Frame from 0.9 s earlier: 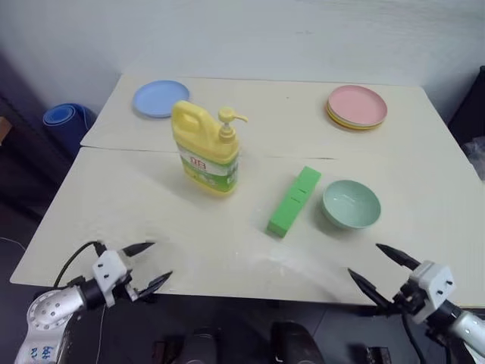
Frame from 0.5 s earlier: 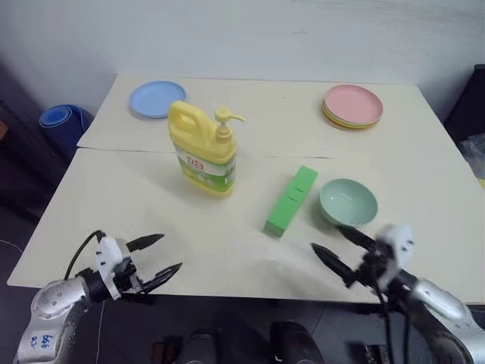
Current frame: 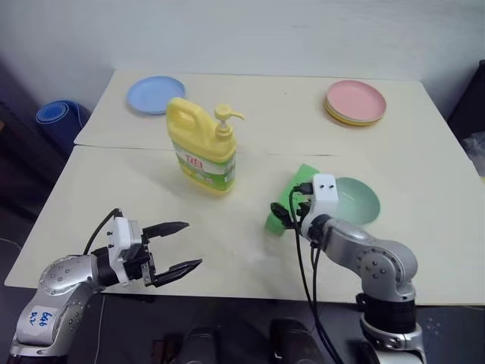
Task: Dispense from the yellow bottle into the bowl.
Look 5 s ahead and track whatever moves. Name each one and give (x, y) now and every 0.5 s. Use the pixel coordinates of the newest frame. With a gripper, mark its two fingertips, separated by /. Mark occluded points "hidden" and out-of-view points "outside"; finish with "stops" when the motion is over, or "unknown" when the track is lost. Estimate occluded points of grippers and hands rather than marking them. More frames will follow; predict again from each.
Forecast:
green rectangular block: (293, 199) (282, 195) (272, 190) (405, 143) (420, 173) (423, 187) (426, 189) (427, 190) hidden hidden hidden
pale green bowl: (350, 202) (343, 200) (341, 199) (345, 199) (345, 198) (350, 200) (352, 199) (318, 170) (271, 136) (259, 138) (247, 140)
yellow pump bottle: (202, 146) (196, 148) (192, 148) (196, 147) (195, 147) (201, 147) (205, 146) (205, 146) (197, 146) (195, 149) (192, 152)
left gripper: (189, 224)/(202, 260) (192, 226)/(207, 261) (192, 226)/(208, 260) (204, 213)/(219, 248) (210, 211)/(224, 247) (214, 210)/(226, 247) (213, 206)/(227, 242) (201, 142)/(216, 167) (228, 64)/(230, 67) (226, 78)/(229, 81) (225, 92)/(228, 95)
right gripper: (271, 205)/(301, 194) (259, 205)/(287, 203) (261, 206)/(283, 205) (388, 168)/(407, 165) (418, 186)/(440, 186) (346, 221)/(365, 204) (321, 218)/(335, 207) (297, 190)/(308, 185) (258, 161)/(267, 151) (247, 163)/(256, 153) (237, 165)/(246, 154)

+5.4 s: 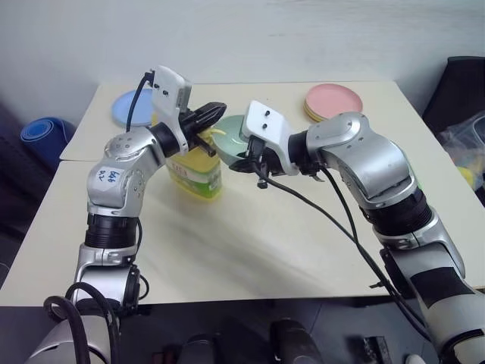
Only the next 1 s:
pale green bowl: (238, 142) (299, 165) (349, 184)
left gripper: (224, 104)/(227, 107) (197, 134)/(200, 137) (174, 180)/(177, 184)
right gripper: (229, 167)/(237, 155) (283, 186)/(291, 178) (324, 202)/(333, 194)

